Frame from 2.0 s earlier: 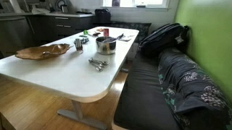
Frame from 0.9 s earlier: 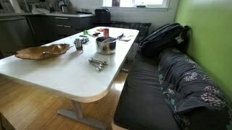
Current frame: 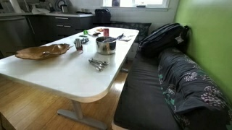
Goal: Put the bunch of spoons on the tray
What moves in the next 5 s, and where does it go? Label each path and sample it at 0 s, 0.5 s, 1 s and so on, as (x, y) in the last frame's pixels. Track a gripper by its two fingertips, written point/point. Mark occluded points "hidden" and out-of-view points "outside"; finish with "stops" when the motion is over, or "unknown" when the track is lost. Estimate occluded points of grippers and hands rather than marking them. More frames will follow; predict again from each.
gripper: outside outside outside outside outside outside outside (68, 47)/(58, 43) (72, 52)/(63, 48) (96, 48)/(85, 46) (94, 56)/(85, 51)

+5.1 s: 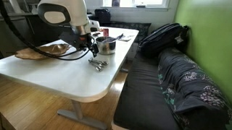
metal measuring spoons: (99, 64) (99, 64) (99, 64) (98, 65) (92, 57) (77, 41) (63, 35) (51, 36) (39, 38) (37, 41) (39, 46)
gripper: (95, 56)/(85, 51) (94, 60)/(84, 55) (95, 59)/(90, 57) (92, 59)/(92, 59) (92, 50)/(91, 50) (78, 29)/(77, 29) (64, 17)/(63, 17) (46, 17)/(45, 17) (33, 26)/(32, 26) (32, 32)/(32, 32) (38, 38)/(38, 37)

